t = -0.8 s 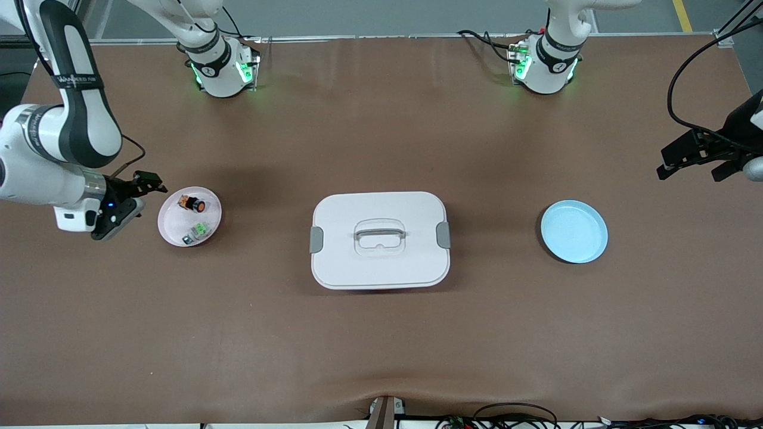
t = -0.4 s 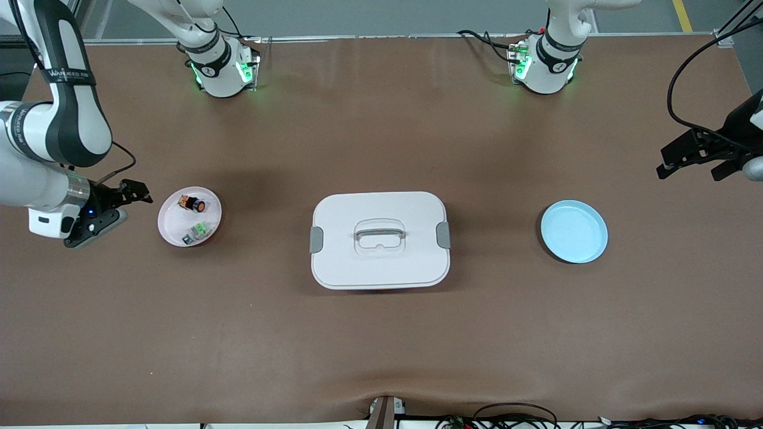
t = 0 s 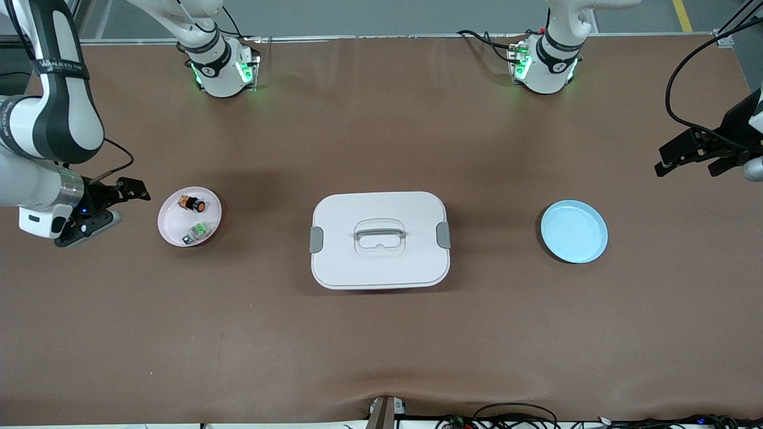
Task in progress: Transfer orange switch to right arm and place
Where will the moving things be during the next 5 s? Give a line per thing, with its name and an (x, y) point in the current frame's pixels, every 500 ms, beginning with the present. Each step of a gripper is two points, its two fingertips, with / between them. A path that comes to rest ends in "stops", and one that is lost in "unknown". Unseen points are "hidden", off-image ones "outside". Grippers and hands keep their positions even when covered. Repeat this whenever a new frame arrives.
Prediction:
robot's right gripper: (114, 214)/(146, 197) (107, 207)/(142, 193) (102, 180)/(140, 169) (69, 156)/(110, 150) (25, 136)/(70, 134) (8, 123)/(55, 121) (15, 130)/(61, 127) (35, 136)/(83, 129) (21, 139)/(70, 133) (9, 148)/(62, 142) (5, 151)/(59, 144)

